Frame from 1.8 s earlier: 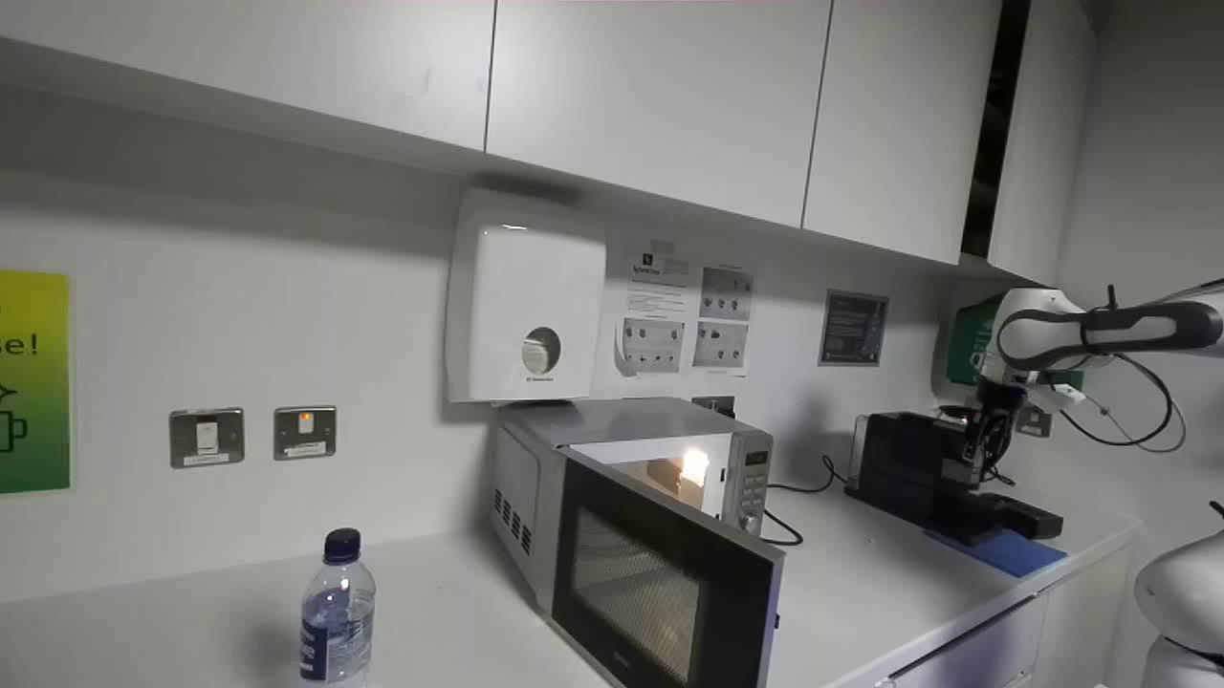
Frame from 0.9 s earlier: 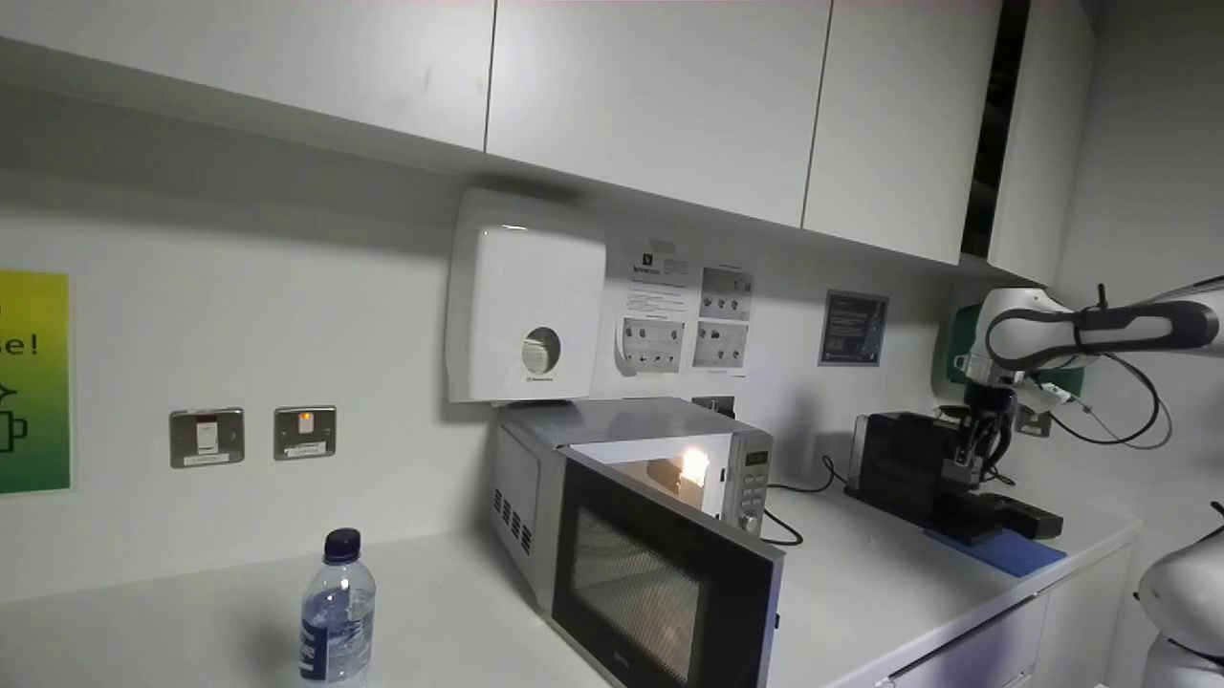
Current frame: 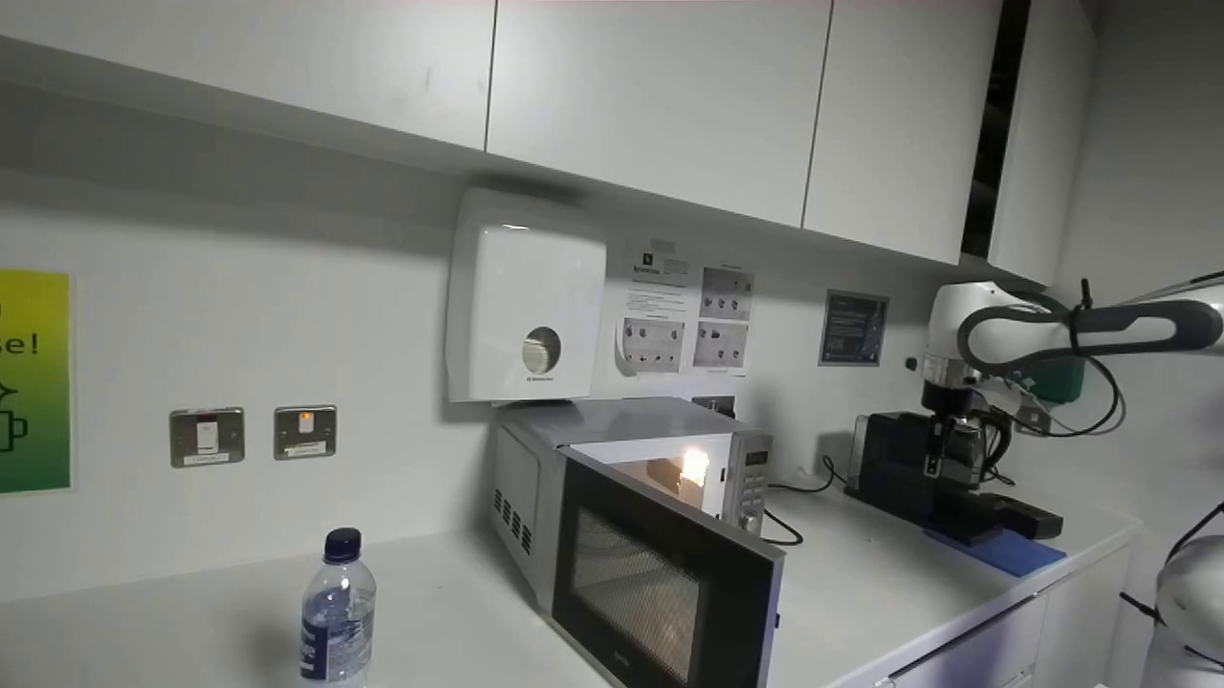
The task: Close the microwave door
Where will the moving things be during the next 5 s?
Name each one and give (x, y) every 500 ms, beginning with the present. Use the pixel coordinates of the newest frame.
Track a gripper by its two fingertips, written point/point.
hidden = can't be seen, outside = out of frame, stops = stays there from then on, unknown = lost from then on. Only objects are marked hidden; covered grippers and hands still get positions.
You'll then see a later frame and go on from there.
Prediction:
gripper: (937, 458)/(931, 475) (926, 460)/(916, 479) (912, 465)/(895, 481) (896, 472)/(876, 486) (883, 474)/(865, 487) (861, 451)/(845, 462) (837, 435)/(822, 446) (814, 437)/(802, 447) (806, 440)/(796, 449) (806, 440)/(796, 449) (803, 451)/(791, 464)

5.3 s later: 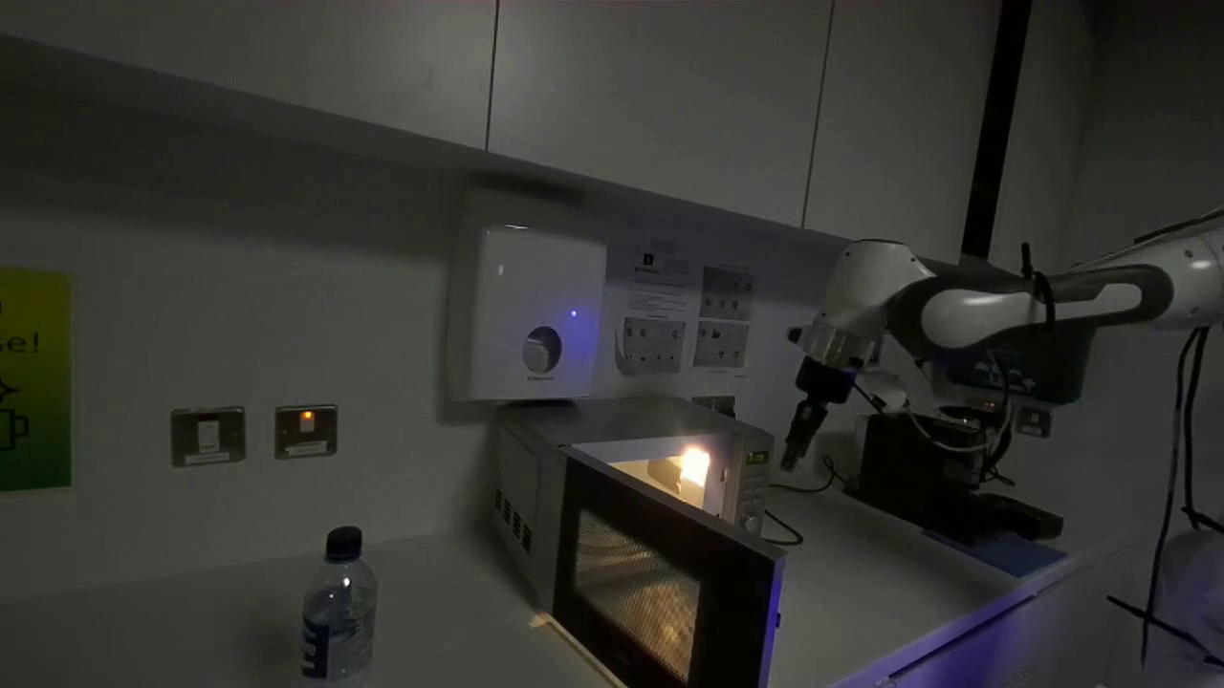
gripper: (795, 455)/(785, 470) (771, 450)/(762, 463) (748, 448)/(736, 458) (727, 449)/(716, 457) (699, 461)/(691, 467) (676, 466)/(669, 471) (662, 465)/(660, 472) (653, 461)/(664, 476) (639, 452)/(662, 473) (611, 458)/(646, 484) (586, 482)/(629, 508)

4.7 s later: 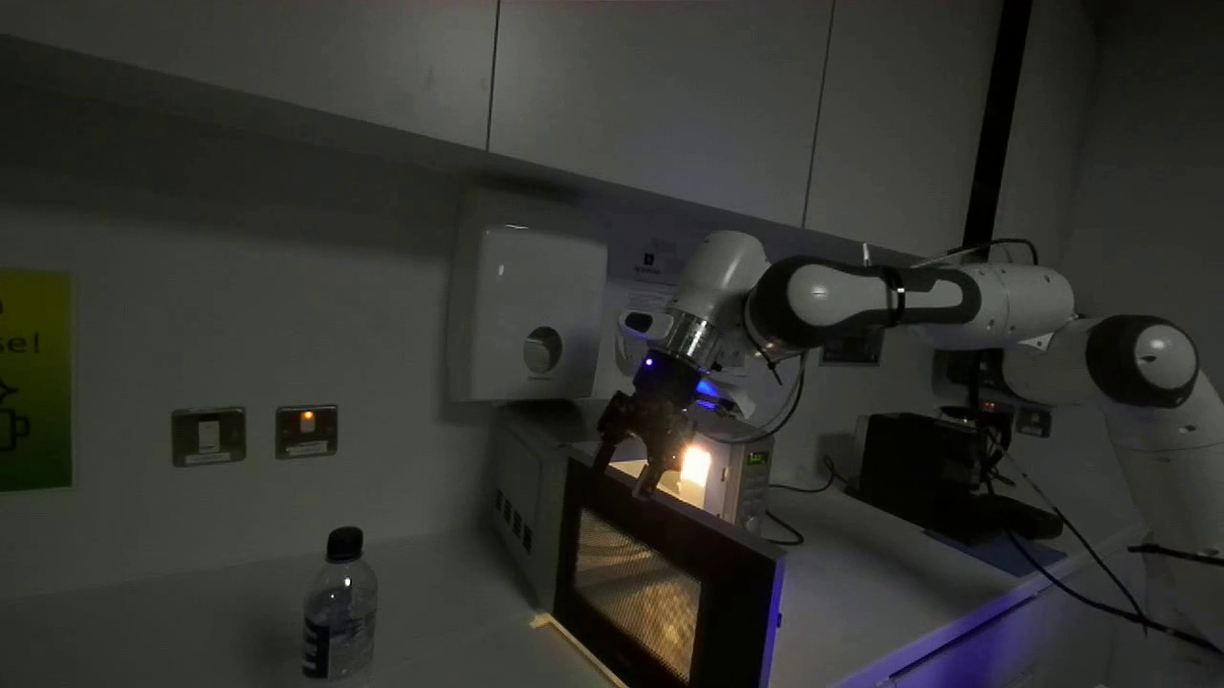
black microwave door: (660, 581) (665, 580) (669, 579) (674, 577) (680, 573) (685, 569) (687, 563) (688, 557) stops
gripper: (598, 470)/(637, 497) (589, 494)/(636, 518) (619, 506)/(674, 524) (630, 504)/(683, 519) (640, 483)/(684, 498) (655, 476)/(694, 490) (664, 484)/(702, 497) (675, 487)/(710, 499) (690, 486)/(719, 498) (710, 486)/(735, 499) (739, 491)/(761, 507)

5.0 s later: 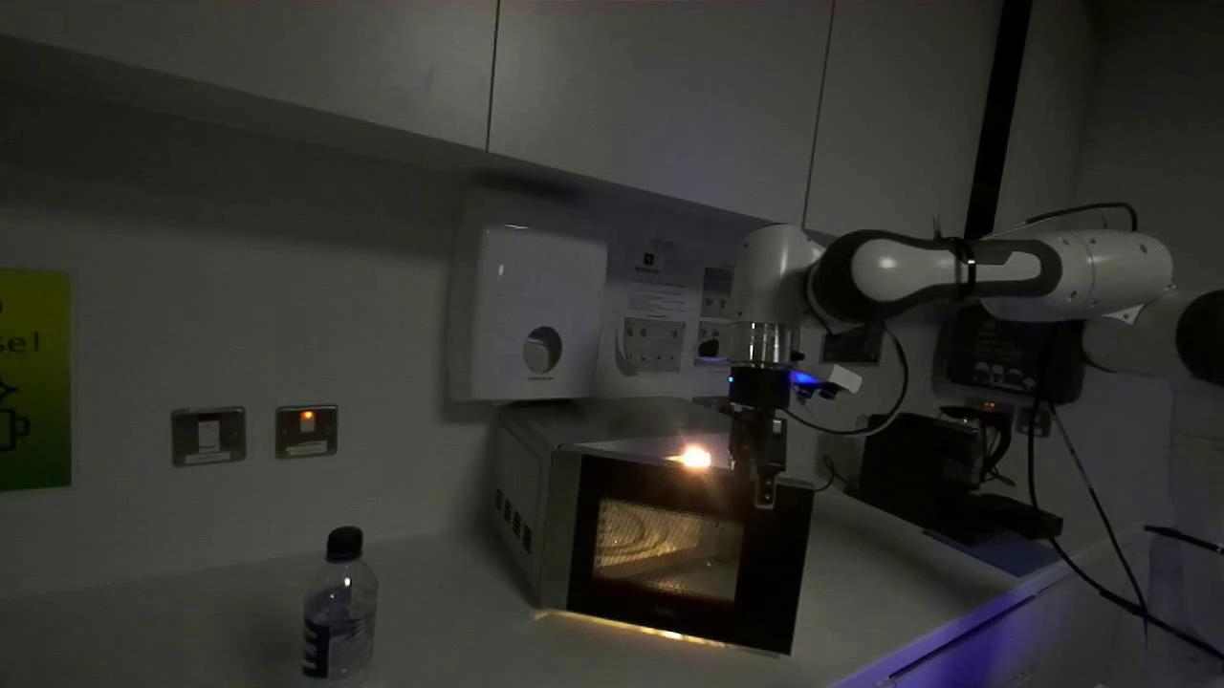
black microwave door: (688, 550) (685, 541) (681, 536) (677, 531) (672, 526) (668, 523) stops
gripper: (739, 491)/(761, 507) (769, 494)/(788, 517) (777, 492)/(793, 519) (782, 486)/(785, 514) (769, 479)/(751, 504) (766, 471)/(734, 490) (767, 462)/(730, 480) (766, 460)/(727, 475) (757, 458)/(719, 471) (754, 458)/(716, 471) (736, 456)/(698, 465)

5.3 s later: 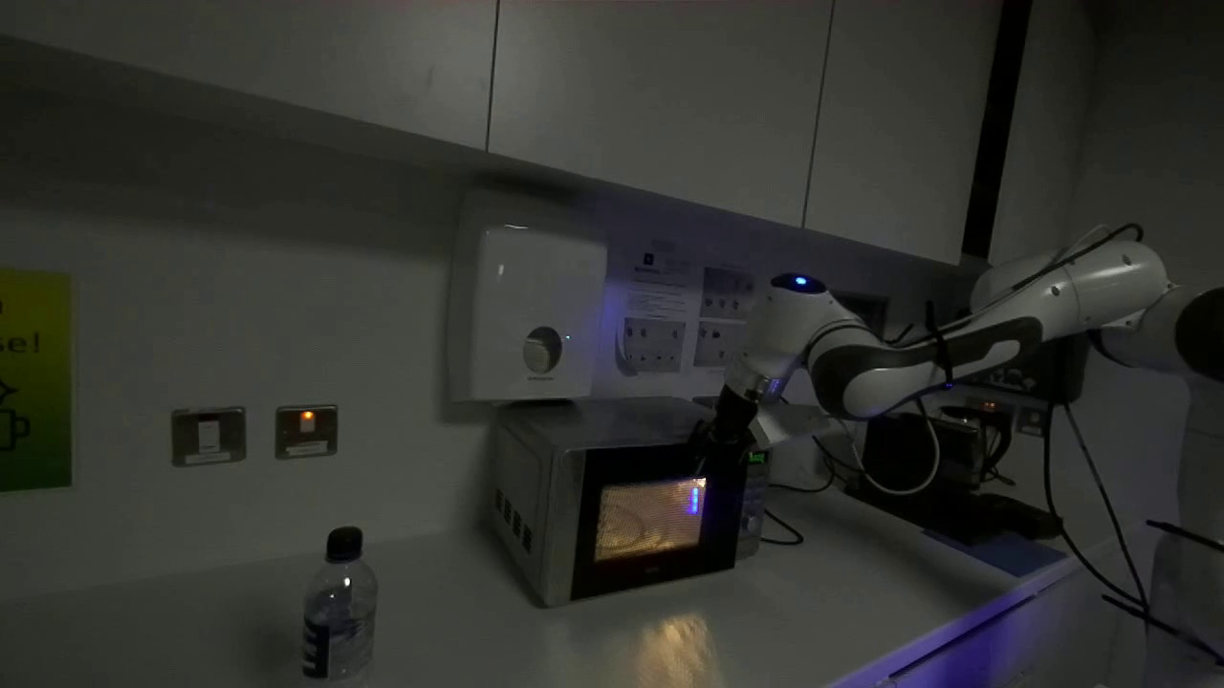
gripper: (730, 460)/(693, 470) (728, 463)/(694, 477) (730, 463)/(697, 480) (731, 457)/(700, 476) (730, 451)/(700, 473) (730, 450)/(701, 473) (730, 443)/(703, 469) stops

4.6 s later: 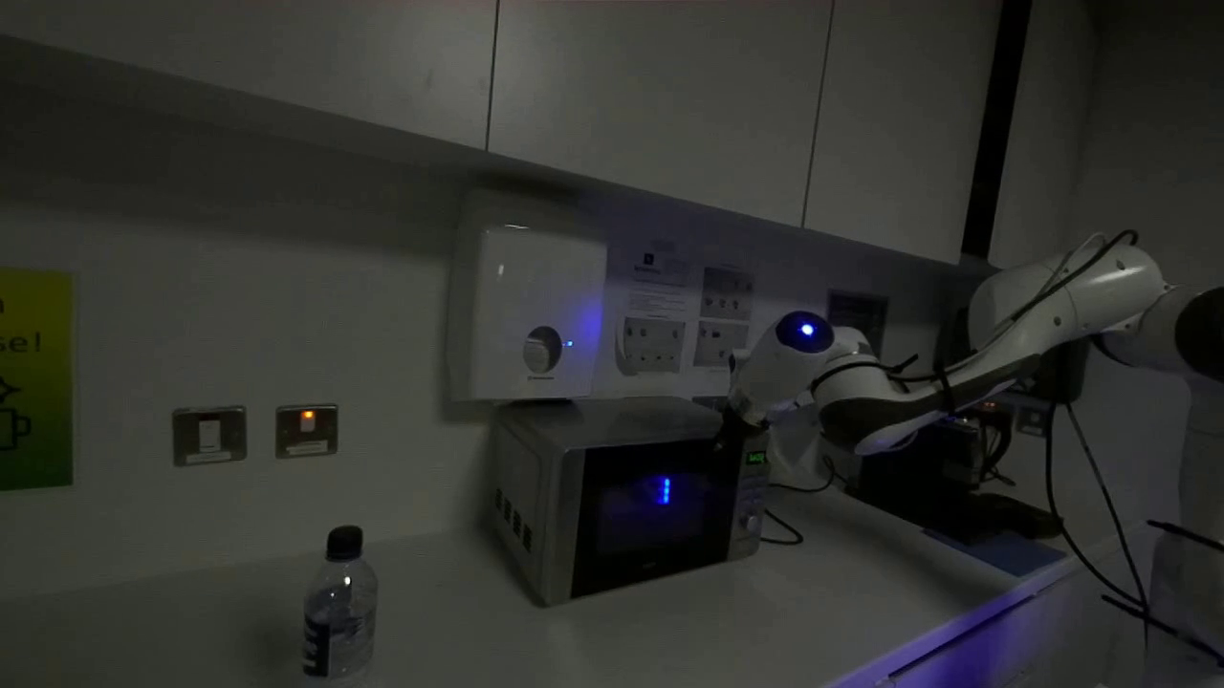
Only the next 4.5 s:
gripper: (732, 435)/(706, 464) (733, 435)/(707, 465) (725, 433)/(701, 461) (717, 455)/(700, 476) (734, 469)/(725, 486) (753, 465)/(750, 484) (772, 460)/(776, 481) (783, 455)/(795, 478) stops

